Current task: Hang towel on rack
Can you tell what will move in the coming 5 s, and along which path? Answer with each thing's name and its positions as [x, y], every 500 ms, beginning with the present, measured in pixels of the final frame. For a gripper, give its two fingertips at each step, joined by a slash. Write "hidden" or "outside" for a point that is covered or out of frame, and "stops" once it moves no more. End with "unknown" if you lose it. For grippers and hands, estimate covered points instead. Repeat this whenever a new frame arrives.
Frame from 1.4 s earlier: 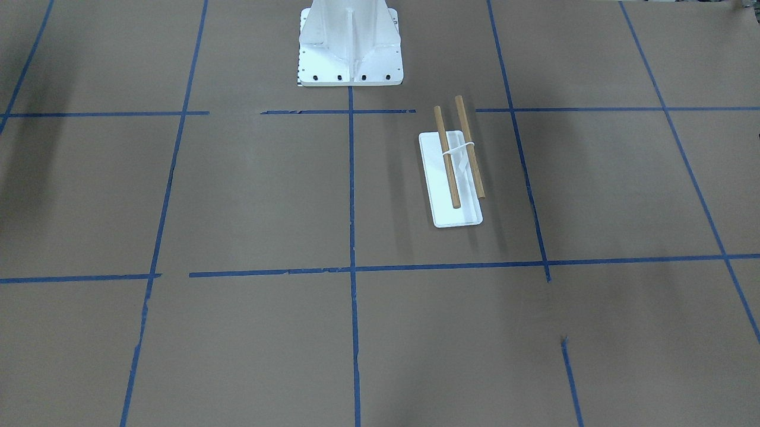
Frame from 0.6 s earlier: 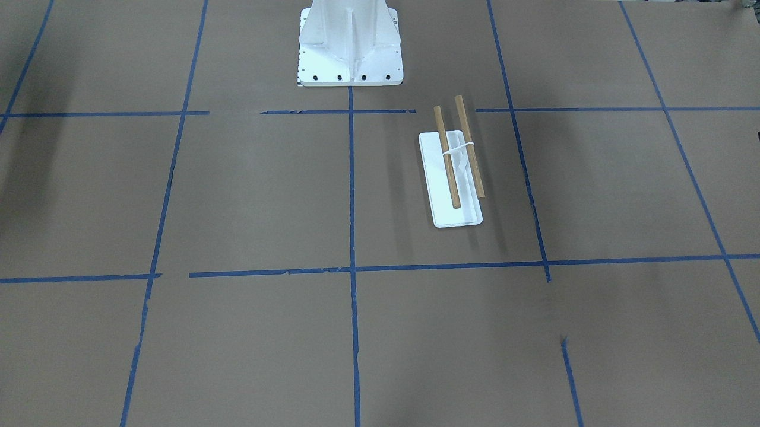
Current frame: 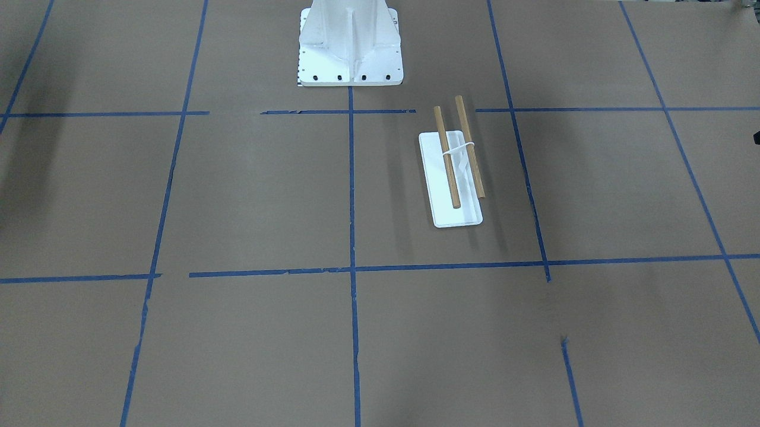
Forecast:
purple towel: hidden hidden hidden hidden hidden hidden hidden [29, 163] [116, 149] [221, 125] [286, 117]
robot's left gripper: outside/[756, 142] outside/[747, 142] outside/[747, 143] outside/[747, 142] outside/[746, 141] outside/[747, 141] outside/[747, 143] outside/[749, 162] [730, 175]/[700, 175] [626, 174]/[603, 185] [552, 166]/[531, 184]
robot's right gripper: outside outside outside outside outside outside outside outside [110, 132]/[108, 132] [227, 103]/[225, 102] [288, 100]/[286, 99]

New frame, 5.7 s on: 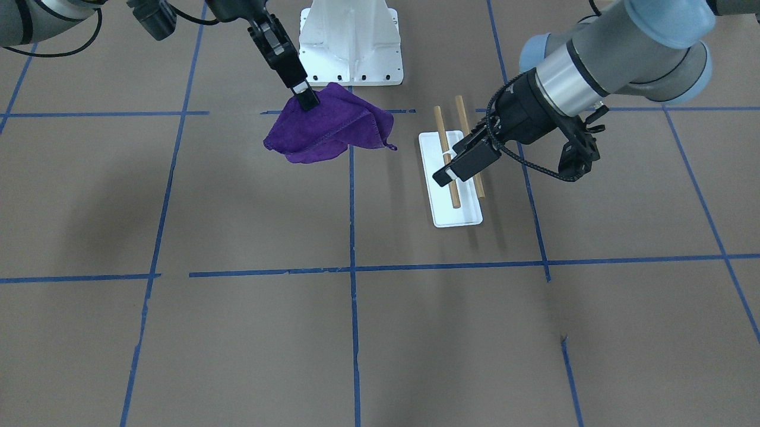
purple towel: [328, 125] [332, 122] [335, 123] [338, 124] [338, 123] [338, 122] [337, 121] [347, 126] [380, 142] [414, 158] [447, 162]
robot's left gripper: [457, 154]/[438, 180] [422, 142]/[402, 167] [415, 129]/[396, 151] [416, 123]/[402, 143] [414, 123]/[400, 142] [408, 123]/[397, 139] [399, 126]/[398, 128] [400, 127]/[400, 128] [401, 129]/[401, 129] [419, 123]/[418, 124] [486, 127]/[486, 127]
robot's right gripper: [312, 107]/[311, 106] [318, 104]/[317, 103] [322, 107]/[321, 106] [325, 106]/[324, 105] [325, 104]/[325, 103] [325, 103]/[325, 102] [325, 102]/[324, 100] [311, 100]/[307, 94] [282, 110]/[269, 92] [266, 126]/[249, 108] [238, 141]/[216, 125]

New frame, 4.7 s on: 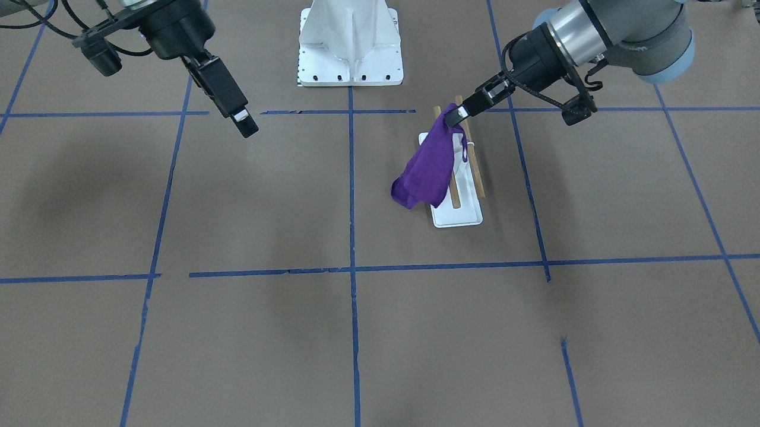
purple towel: [430, 166] [463, 159] [478, 157] [460, 165] [454, 168] stops
robot's left gripper: [447, 122]/[447, 122] [535, 129]/[535, 129] [570, 140]/[569, 140] [585, 145]/[572, 151] [632, 163]/[608, 160] [751, 191]/[711, 178] outside outside outside outside outside
robot's right gripper: [252, 134]/[233, 116] [233, 145]/[209, 128] [235, 144]/[210, 128] [231, 146]/[205, 130] [169, 161]/[132, 149] [37, 161]/outside outside outside outside outside outside

